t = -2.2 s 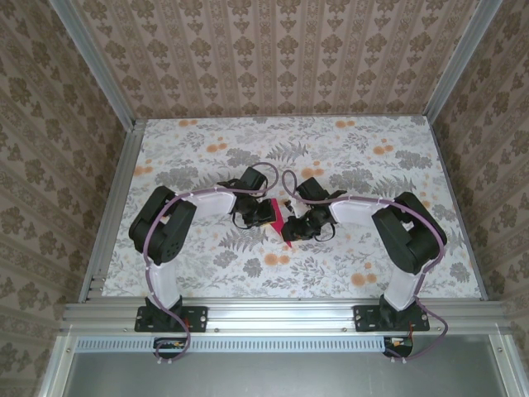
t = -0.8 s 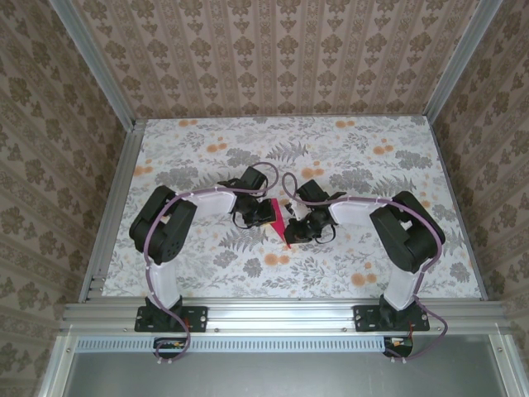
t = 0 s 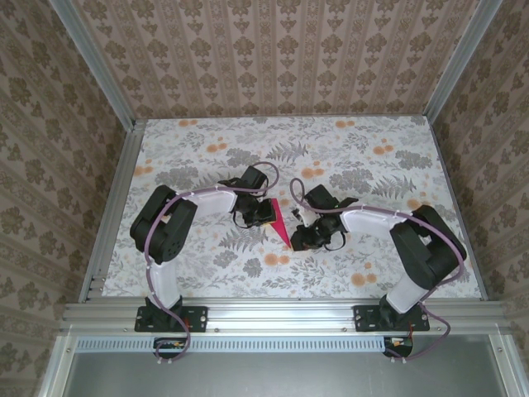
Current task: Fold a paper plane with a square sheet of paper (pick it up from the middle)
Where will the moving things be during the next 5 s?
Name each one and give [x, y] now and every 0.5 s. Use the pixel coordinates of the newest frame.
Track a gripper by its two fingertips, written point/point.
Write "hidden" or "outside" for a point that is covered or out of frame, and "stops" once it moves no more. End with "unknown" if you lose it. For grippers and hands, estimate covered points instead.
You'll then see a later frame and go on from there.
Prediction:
robot's left gripper: [270, 223]/[272, 222] [270, 223]/[272, 222] [270, 223]/[272, 222] [270, 223]/[272, 222] [270, 223]/[272, 222] [270, 222]/[272, 222] [270, 221]/[273, 221] [272, 217]/[276, 216] [271, 218]/[275, 218] [270, 218]/[274, 218] [264, 210]/[268, 210]
robot's right gripper: [292, 249]/[296, 249] [278, 239]/[281, 239] [283, 245]/[285, 245] [288, 248]/[289, 248] [292, 249]/[294, 249] [279, 234]/[280, 234] [282, 239]/[284, 239] [284, 242]/[285, 243] stops

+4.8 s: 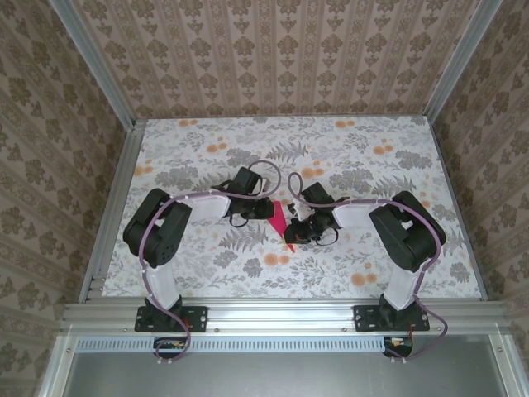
robot's left gripper: [267, 213]/[271, 213] [264, 209]/[268, 209] [254, 203]/[258, 202] [265, 210]/[268, 210] [277, 223]/[280, 223] [277, 223]/[279, 223] [278, 223]/[279, 222] [284, 225]/[285, 225] [282, 232]/[282, 232] [281, 231]/[282, 231] [274, 219]/[274, 219]

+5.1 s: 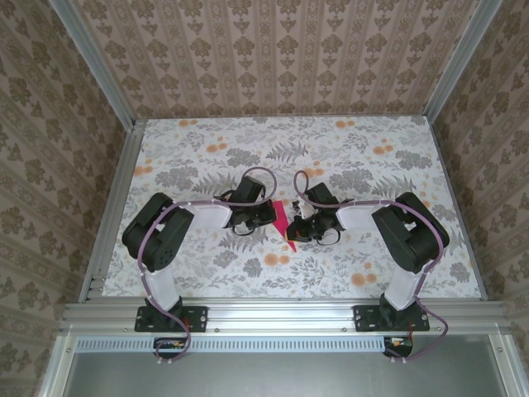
red folded paper plane: [279, 219] [279, 219] [279, 219] [279, 219] [279, 219] [279, 219] [281, 216] [286, 210] [296, 208] stops
robot's left gripper: [273, 217]/[273, 217] [261, 208]/[261, 208] [248, 202]/[252, 201] [244, 205]/[262, 201] [266, 212]/[285, 212] [268, 217]/[279, 218] [270, 213]/[270, 213] [274, 200]/[274, 200] [288, 200]/[288, 200] [288, 206]/[288, 206] [286, 207]/[287, 207]
robot's right gripper: [287, 240]/[287, 240] [287, 240]/[287, 240] [284, 230]/[288, 231] [302, 206]/[317, 208] [321, 209]/[338, 214] [323, 207]/[341, 212] [324, 206]/[341, 212] [323, 207]/[340, 213] [319, 206]/[333, 211] [302, 210]/[312, 212] [299, 218]/[307, 219]

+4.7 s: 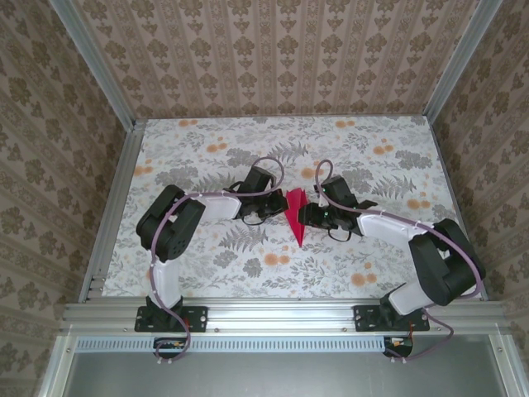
red folded paper plane: [297, 212] [297, 212] [297, 212] [298, 212] [298, 212] [297, 212] [293, 207] [287, 199] [281, 190] [277, 184] [277, 184]
robot's left gripper: [286, 207]/[286, 207] [286, 207]/[287, 207] [287, 207]/[287, 207] [287, 207]/[287, 207] [288, 207]/[288, 207] [274, 212]/[282, 207] [235, 214]/[251, 206] [210, 219]/[235, 208] [185, 229]/[212, 214] stops
robot's right gripper: [300, 217]/[309, 219] [298, 217]/[307, 219] [294, 223]/[304, 225] [292, 224]/[304, 226] [295, 223]/[304, 223] [300, 222]/[302, 222] [293, 222]/[299, 221] [294, 211]/[294, 211] [280, 191]/[280, 191] stops

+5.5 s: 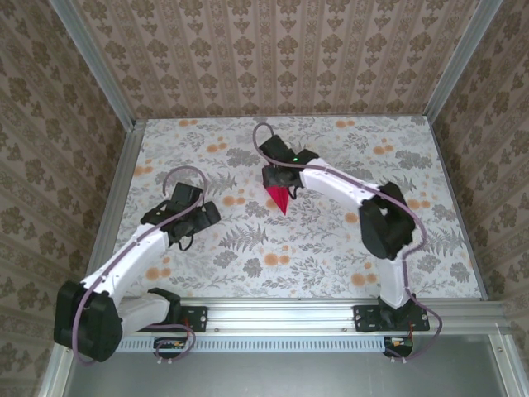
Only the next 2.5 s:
robot's left gripper: [183, 228]/[210, 214] [153, 201]/[182, 188] [139, 211]/[168, 200] [156, 193]/[185, 191] [159, 190]/[187, 189] [161, 187]/[189, 187]
robot's right gripper: [271, 178]/[288, 176] [315, 160]/[348, 160] [362, 187]/[392, 191] [361, 180]/[391, 183] [354, 181]/[383, 182] [355, 182]/[384, 183]

